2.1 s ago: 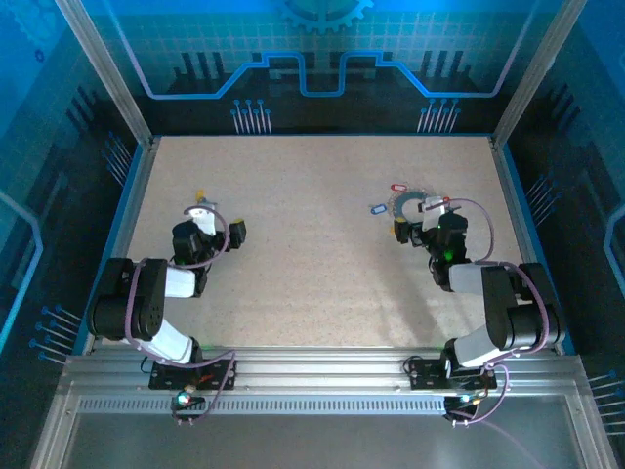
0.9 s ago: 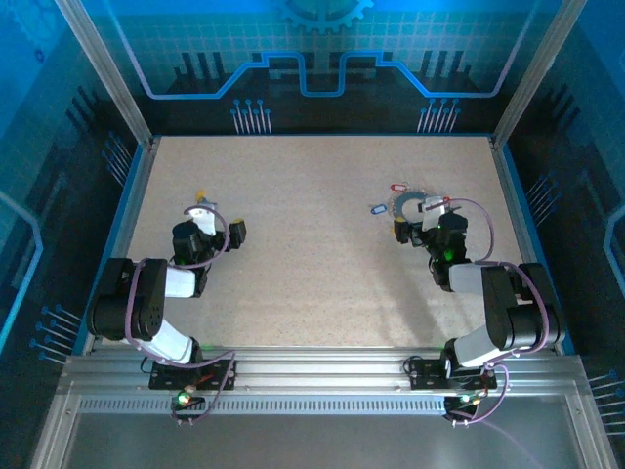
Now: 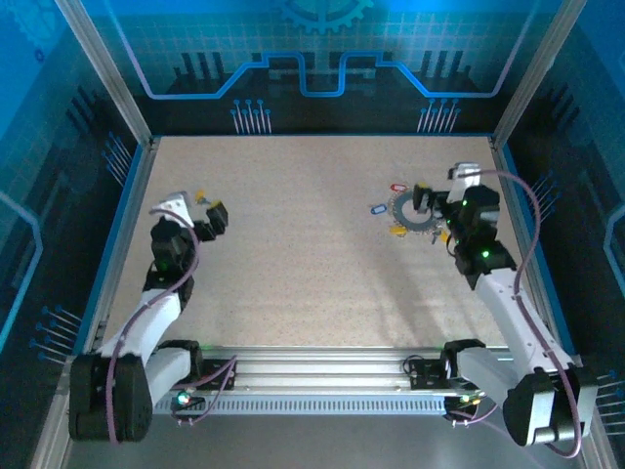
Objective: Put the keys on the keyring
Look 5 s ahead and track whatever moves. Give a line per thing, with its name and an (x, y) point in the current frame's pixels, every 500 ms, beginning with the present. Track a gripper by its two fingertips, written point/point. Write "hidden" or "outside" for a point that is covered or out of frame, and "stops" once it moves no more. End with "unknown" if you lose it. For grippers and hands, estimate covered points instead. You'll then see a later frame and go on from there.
large metal keyring with tagged keys: (414, 211) (414, 211) (414, 211) (414, 211) (414, 211) (413, 211) (412, 211) (411, 210) (400, 217) (365, 253) (354, 260)
robot's left gripper: (183, 208)/(216, 202) (177, 186)/(207, 168) (201, 219)/(230, 203) (213, 227)/(241, 213) (211, 227)/(240, 213) (210, 227)/(238, 213) (210, 228)/(238, 213) (210, 228)/(238, 213) (236, 222)/(263, 217) (303, 228)/(318, 254) (323, 249)/(328, 265)
robot's right gripper: (423, 184)/(462, 184) (431, 195)/(462, 206) (421, 219)/(432, 226) (418, 220)/(426, 225) (416, 226)/(425, 233) (417, 228)/(423, 233) (416, 225)/(420, 229) (417, 228)/(418, 229) (409, 223)/(409, 224) (371, 234)/(371, 235) (342, 251)/(343, 251)

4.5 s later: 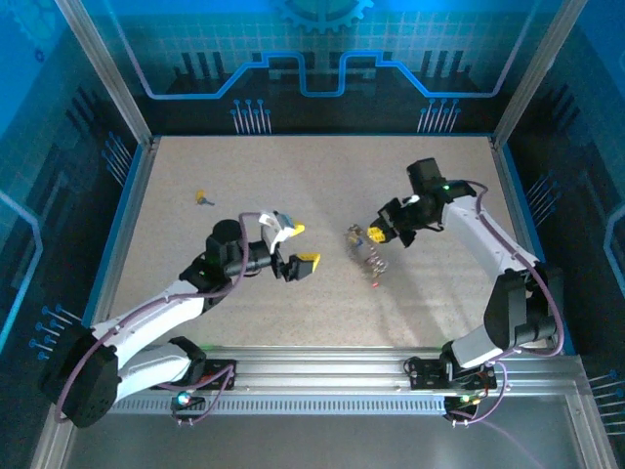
large metal keyring with tagged keys: (365, 253) (354, 260) (343, 267) (334, 272) (332, 268) (333, 268) (327, 265) (324, 261) (327, 276) (326, 282) (324, 284)
robot's left gripper: (304, 229)/(319, 255) (323, 249)/(328, 265) (321, 250)/(325, 262) (325, 251)/(329, 259) (327, 250)/(331, 258) (329, 253)/(330, 256) (325, 250)/(326, 250) (316, 242)/(316, 242) (318, 257)/(318, 257) (321, 263)/(321, 264) (322, 267)/(322, 267)
robot's right gripper: (370, 235)/(371, 235) (342, 251)/(343, 252) (334, 254)/(334, 255) (334, 254)/(334, 255) (333, 254)/(333, 255) (333, 253)/(333, 254) (329, 245)/(337, 262) (352, 211)/(363, 215) (339, 261)/(341, 242) (334, 274)/(332, 259) (331, 272)/(329, 257)

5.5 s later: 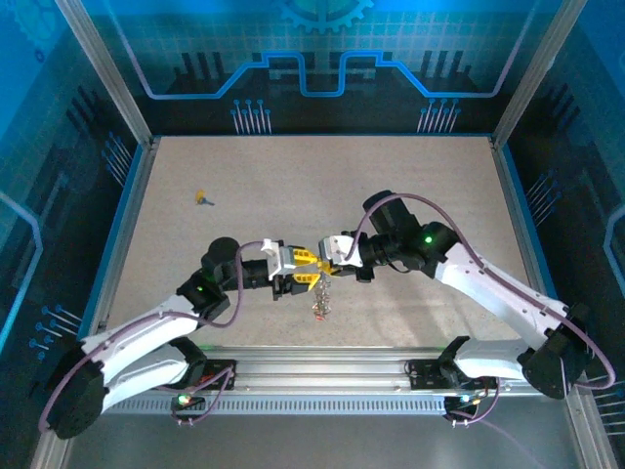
large metal keyring with tagged keys: (322, 286) (314, 287) (310, 289) (307, 290) (309, 285) (306, 285) (306, 288) (314, 290) (317, 286) (313, 286) (309, 286)
robot's left gripper: (317, 260)/(320, 275) (307, 261)/(310, 276) (306, 262)/(308, 273) (304, 266)/(305, 275) (305, 267)/(306, 273) (304, 269)/(304, 269) (304, 274)/(304, 275) (303, 266)/(304, 280) (298, 263)/(300, 280) (304, 265)/(306, 277) (308, 266)/(309, 274)
robot's right gripper: (325, 268)/(325, 267) (316, 268)/(316, 267) (311, 268)/(311, 267) (309, 273)/(309, 272) (308, 270)/(308, 269) (312, 275)/(311, 262) (313, 278)/(311, 266) (310, 276)/(309, 275) (316, 272)/(316, 271) stops

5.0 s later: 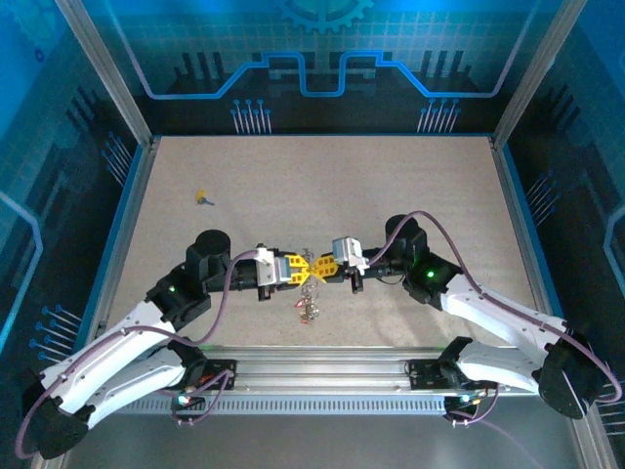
large metal keyring with tagged keys: (309, 286) (310, 288) (310, 289) (311, 287) (312, 285) (312, 282) (311, 282) (309, 282) (319, 275) (322, 276) (324, 277)
robot's left gripper: (308, 266)/(309, 274) (308, 272)/(308, 272) (305, 274)/(305, 274) (302, 266)/(303, 278) (304, 263)/(306, 276) (307, 266)/(308, 275) (308, 268)/(308, 274) (284, 229)/(298, 259) (202, 209)/(227, 198) (192, 195)/(215, 179) (196, 198)/(219, 184)
robot's right gripper: (312, 270)/(312, 269) (313, 273)/(313, 263) (311, 280)/(310, 271) (313, 271)/(313, 270) (316, 270)/(316, 269) (312, 269)/(312, 269) (312, 270)/(312, 269) (314, 267)/(314, 267) (320, 261)/(320, 260) (327, 263)/(327, 262) (330, 262)/(330, 262)

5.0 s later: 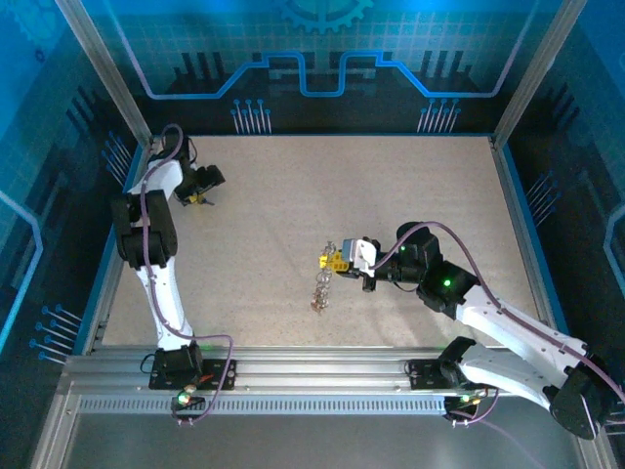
large metal keyring with tagged keys: (324, 277) (326, 277) (328, 280) (335, 275) (342, 269) (345, 267) (345, 267) (346, 267) (346, 268) (340, 269) (335, 269)
key with yellow tag: (203, 199) (209, 201) (222, 217) (232, 231) (243, 245) (248, 251) (248, 251) (263, 257) (288, 267) (295, 272) (302, 277)
robot's left gripper: (196, 198)/(219, 184) (213, 200)/(233, 191) (225, 216)/(244, 206) (271, 257)/(291, 248) (280, 250)/(304, 239) (251, 241)/(277, 232) (248, 244)/(275, 237) (257, 251)/(283, 243) (308, 274)/(333, 263) (296, 204)/(317, 201) (309, 226)/(312, 246)
robot's right gripper: (330, 262)/(330, 262) (331, 263)/(331, 262) (332, 261)/(332, 261) (347, 252)/(347, 251) (352, 249)/(352, 248) (352, 250)/(353, 249) (353, 250)/(353, 250) (353, 250)/(353, 250) (353, 251)/(353, 250) (352, 251)/(352, 250) (339, 250)/(339, 249)

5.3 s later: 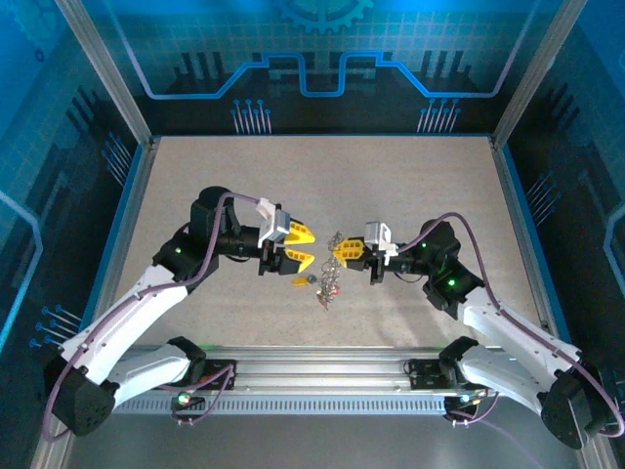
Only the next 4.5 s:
large metal keyring with tagged keys: (331, 270) (322, 274) (316, 271) (316, 271) (315, 272) (316, 270) (313, 273) stops
robot's left gripper: (314, 240)/(314, 258) (319, 246)/(318, 260) (321, 250)/(321, 251) (316, 251)/(316, 252) (314, 250)/(314, 251) (307, 249)/(308, 262) (307, 249)/(308, 261) (312, 255)/(312, 260) stops
robot's right gripper: (335, 251)/(336, 250) (325, 255)/(325, 254) (322, 253)/(322, 253) (321, 253)/(322, 246) (317, 254)/(317, 249) (319, 253)/(319, 252) (319, 255)/(319, 255) stops

